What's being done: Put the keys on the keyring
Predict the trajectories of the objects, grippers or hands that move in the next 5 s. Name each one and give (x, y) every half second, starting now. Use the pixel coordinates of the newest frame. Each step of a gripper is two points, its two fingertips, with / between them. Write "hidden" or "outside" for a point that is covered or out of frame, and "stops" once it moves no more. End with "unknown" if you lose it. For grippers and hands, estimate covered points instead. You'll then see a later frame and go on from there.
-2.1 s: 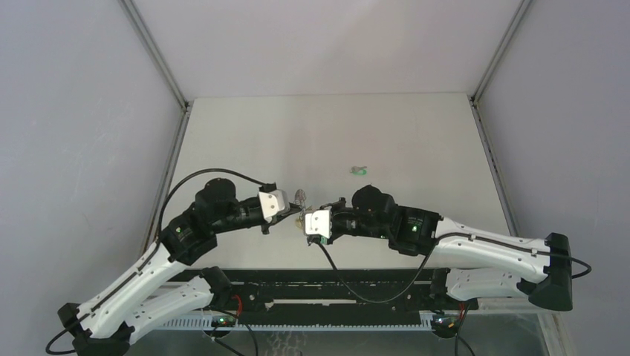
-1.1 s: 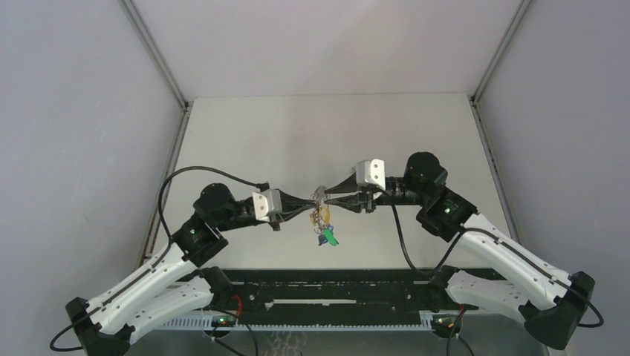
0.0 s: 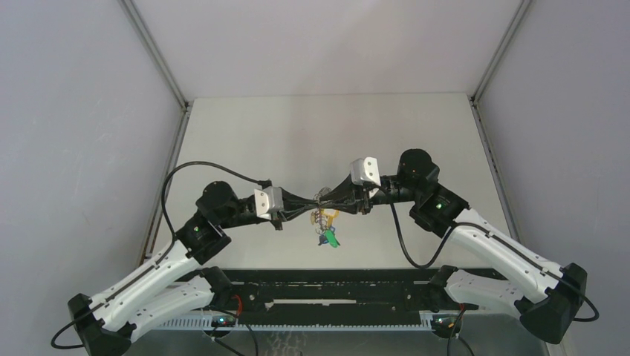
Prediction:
robot's right gripper: (320, 203)/(320, 198) (319, 202)/(319, 201) (323, 202)/(323, 201) (326, 202)/(326, 201) (329, 206)/(329, 205) (329, 207)/(329, 206) (329, 207)/(329, 203) (340, 204)/(341, 193) (330, 203)/(330, 194) (325, 201)/(325, 199) (332, 200)/(332, 199)

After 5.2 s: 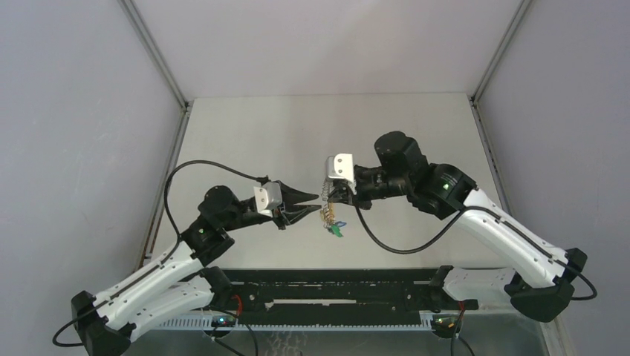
robot's right gripper: (328, 199)/(328, 198) (329, 202)/(329, 201) (327, 206)/(327, 205) (325, 207)/(325, 206) (324, 206)/(324, 205) (339, 197)/(339, 187) (327, 198)/(326, 190) (324, 192)/(324, 191) (322, 193)/(322, 192) (325, 196)/(325, 190) (326, 194)/(325, 185)

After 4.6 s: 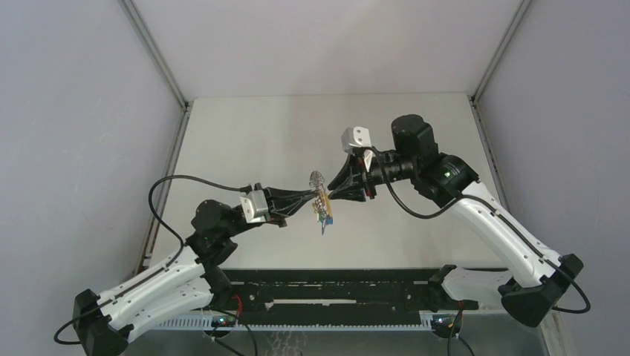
large keyring with tagged keys: (321, 200) (322, 205) (323, 204) (324, 208) (327, 208) (329, 209) (329, 210) (327, 210) (325, 210) stops
robot's left gripper: (317, 192)/(317, 192) (319, 196)/(319, 196) (320, 196)/(320, 196) (315, 195)/(318, 204) (318, 198)/(321, 206) (324, 203)/(325, 208) (325, 206)/(325, 206) (317, 200)/(317, 200) stops
robot's right gripper: (328, 196)/(327, 189) (325, 194)/(323, 185) (319, 195)/(319, 192) (327, 196)/(327, 195) (325, 204)/(325, 203) (326, 203)/(326, 202) (326, 206)/(325, 205) (339, 198)/(339, 189) (328, 200)/(327, 191) (321, 199)/(320, 191) (323, 202)/(322, 196)

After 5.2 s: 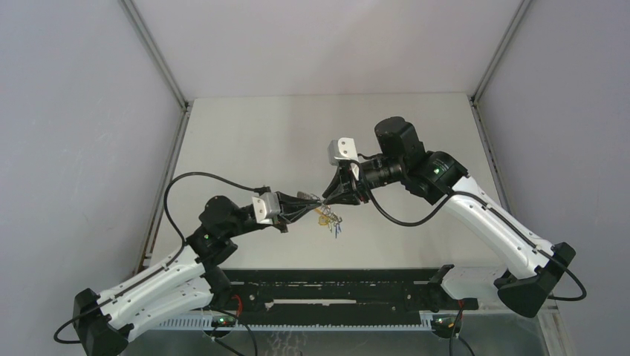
robot's left gripper: (321, 202)/(321, 202) (321, 202)/(321, 202) (317, 198)/(317, 198) (315, 195)/(315, 195) (312, 192)/(312, 192) (314, 193)/(314, 193) (313, 191)/(315, 195) (315, 200)/(317, 208) (323, 201)/(325, 209) (328, 205)/(328, 206) (324, 202)/(324, 202)

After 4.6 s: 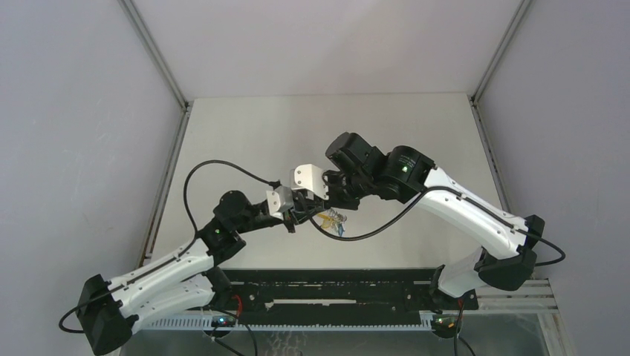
large keyring with tagged keys: (328, 212) (323, 209) (321, 210) (321, 211) (320, 211) (317, 211) (311, 211) (317, 212) (320, 210) (321, 221) (321, 228)
robot's left gripper: (328, 205)/(328, 205) (323, 201)/(323, 201) (323, 200)/(323, 200) (323, 201)/(323, 201) (322, 201)/(322, 201) (320, 200)/(320, 200) (319, 198)/(319, 198) (316, 198)/(316, 198) (320, 197)/(320, 197) (322, 198)/(322, 198) (318, 223)/(318, 223)
robot's right gripper: (328, 204)/(328, 203) (337, 204)/(337, 194) (331, 203)/(330, 193) (325, 200)/(324, 194) (326, 198)/(326, 198) (328, 199)/(328, 198) (317, 203)/(317, 203) (327, 207)/(326, 199) (327, 204)/(327, 187) (336, 225)/(343, 206) (350, 206)/(365, 189)

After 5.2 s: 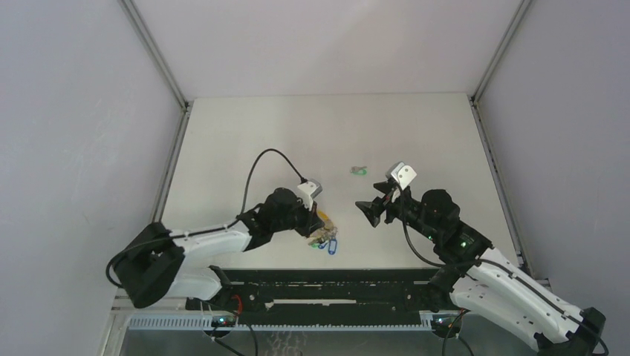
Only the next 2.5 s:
large keyring with tagged keys: (321, 229) (333, 203) (331, 199) stops
robot's left gripper: (323, 223)/(323, 223) (331, 199)/(331, 199) (305, 179)/(328, 186) (237, 176)/(262, 171) (190, 189)/(219, 180) (176, 192)/(204, 181)
robot's right gripper: (356, 202)/(373, 186) (371, 198)/(390, 183) (373, 197)/(396, 182) (393, 191)/(425, 185) (427, 185)/(462, 188) (443, 186)/(480, 191)

